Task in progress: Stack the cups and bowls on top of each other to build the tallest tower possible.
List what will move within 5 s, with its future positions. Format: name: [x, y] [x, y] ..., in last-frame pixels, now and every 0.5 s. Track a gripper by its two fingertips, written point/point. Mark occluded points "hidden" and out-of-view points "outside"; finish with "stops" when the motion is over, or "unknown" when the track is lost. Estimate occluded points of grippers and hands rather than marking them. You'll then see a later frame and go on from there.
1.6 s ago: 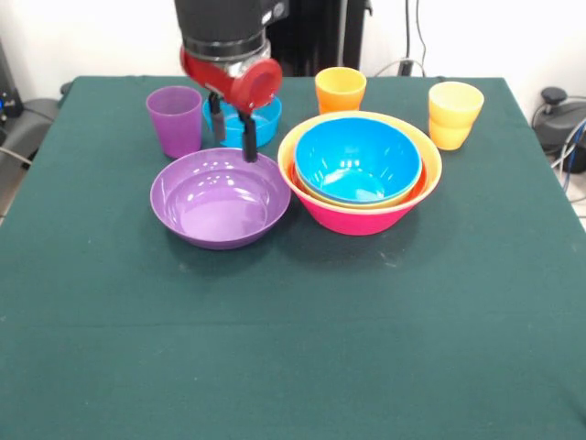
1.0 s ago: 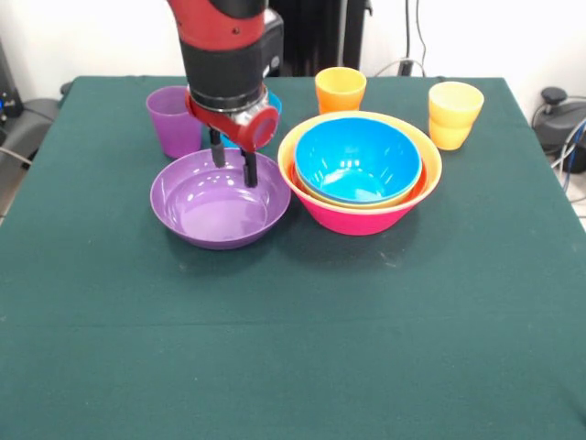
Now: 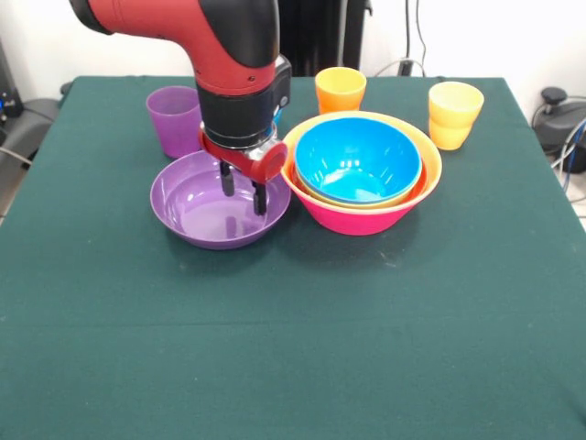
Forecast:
gripper: [256, 213]/[233, 199] [256, 214]/[233, 199] [253, 213]/[230, 198] [249, 200]/[225, 185] [239, 215]/[214, 199] [232, 234]/[206, 217] [250, 247]/[223, 230] [263, 255]/[238, 239] [269, 264]/[245, 248] [268, 271]/[245, 256] [265, 272]/[247, 260]

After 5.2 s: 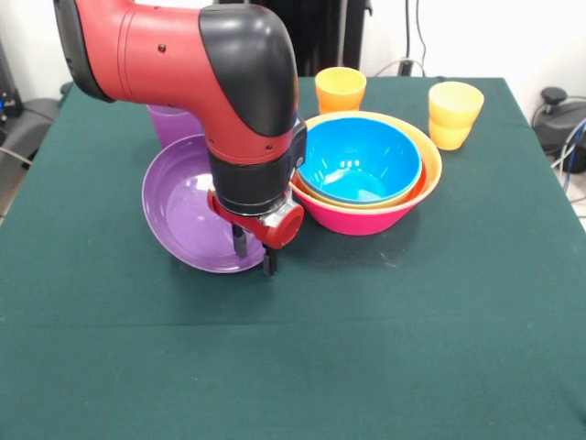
purple bowl: [212, 203] [210, 204] [199, 212] [194, 219] [188, 227] [181, 234] [179, 236] [172, 233] [155, 206] [136, 177] [138, 147]
gripper: [265, 272]/[246, 260] [263, 273]/[245, 261] [255, 278]/[240, 269] [248, 283]/[236, 275] [239, 278]/[233, 274] [224, 257]/[224, 257] [224, 255]/[224, 255] [219, 250]/[219, 250] [203, 218]/[203, 218] [180, 183]/[180, 183] [178, 153]/[178, 153]

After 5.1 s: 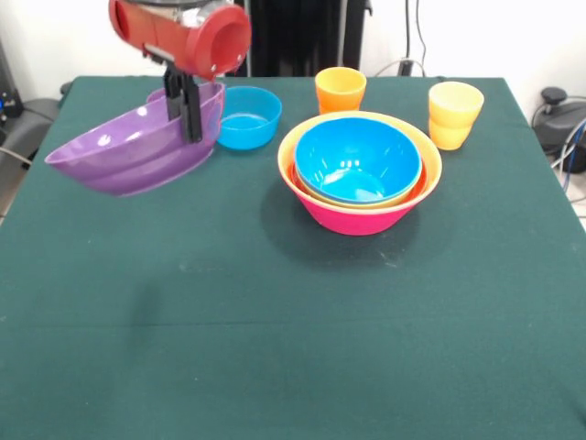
purple bowl: [140, 141] [171, 103] [202, 81] [230, 78] [267, 87] [313, 98] [340, 102] [333, 106] [328, 106] [321, 106] [322, 108]
gripper: [183, 143]/[183, 143] [218, 93]/[218, 93] [253, 66]/[253, 66] [281, 65]/[281, 65] [327, 73]/[327, 73] [393, 81]/[393, 81] [416, 83]/[416, 83] [406, 89]/[406, 89] [398, 93]/[398, 93] [383, 94]/[383, 94] [381, 96]/[381, 96]

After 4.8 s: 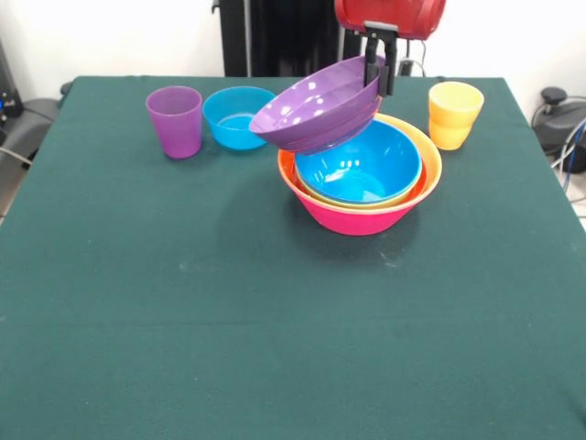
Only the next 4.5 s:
purple bowl: [319, 106] [327, 110] [338, 109] [340, 110] [331, 115] [324, 124] [329, 129] [331, 130] [331, 130] [329, 121]
glossy blue bowl: [358, 161] [359, 161] [359, 161] [358, 160] [353, 156] [345, 152] [347, 154] [346, 155] [347, 156] [351, 158]
yellow bowl: [358, 169] [359, 169] [359, 169] [358, 168] [353, 164] [346, 160] [348, 161] [347, 162] [348, 163] [351, 165]
gripper: [381, 95]/[381, 95] [386, 98]/[386, 98] [400, 97]/[400, 97] [405, 96]/[405, 96] [394, 107]/[394, 107] [388, 129]/[388, 129] [403, 142]/[371, 135] [402, 149]/[370, 142] [403, 148]/[371, 142] [398, 123]/[365, 115]

